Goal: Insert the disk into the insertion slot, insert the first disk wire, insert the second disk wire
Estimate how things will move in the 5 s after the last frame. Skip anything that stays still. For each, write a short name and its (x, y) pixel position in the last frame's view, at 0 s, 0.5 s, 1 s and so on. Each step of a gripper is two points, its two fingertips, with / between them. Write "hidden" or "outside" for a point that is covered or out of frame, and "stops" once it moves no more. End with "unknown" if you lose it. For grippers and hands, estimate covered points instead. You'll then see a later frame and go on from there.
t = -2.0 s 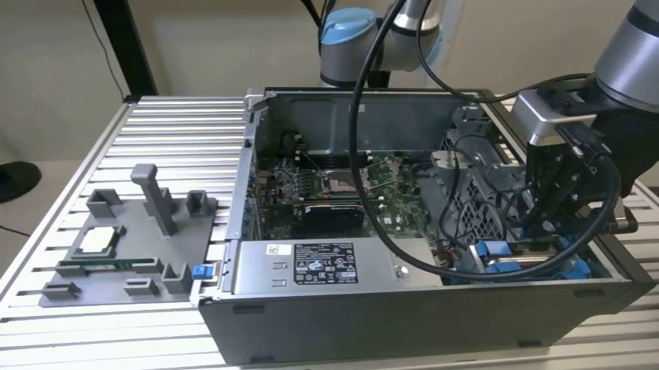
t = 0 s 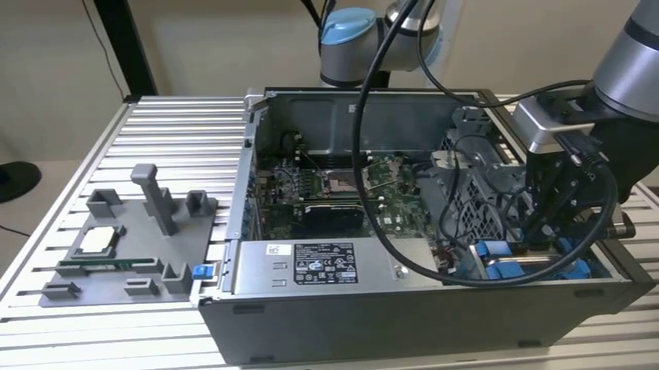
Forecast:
gripper: (534, 233)/(534, 233) (534, 233)/(534, 233) (534, 234)/(534, 234) (533, 234)/(533, 234) (533, 235)/(533, 235) (532, 235)/(532, 236) (531, 237)/(531, 237) (530, 238)/(530, 238) (519, 212)/(548, 259) (518, 201)/(557, 262) (526, 188)/(568, 250)

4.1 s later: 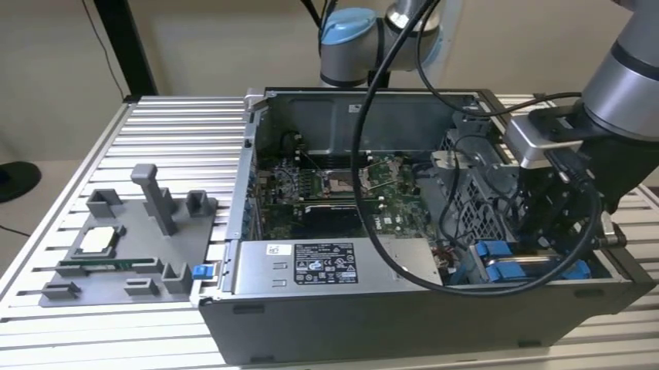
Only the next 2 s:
gripper: (516, 205)/(554, 265) (520, 199)/(559, 260) (528, 186)/(570, 247) (533, 178)/(578, 240) (533, 178)/(578, 239)

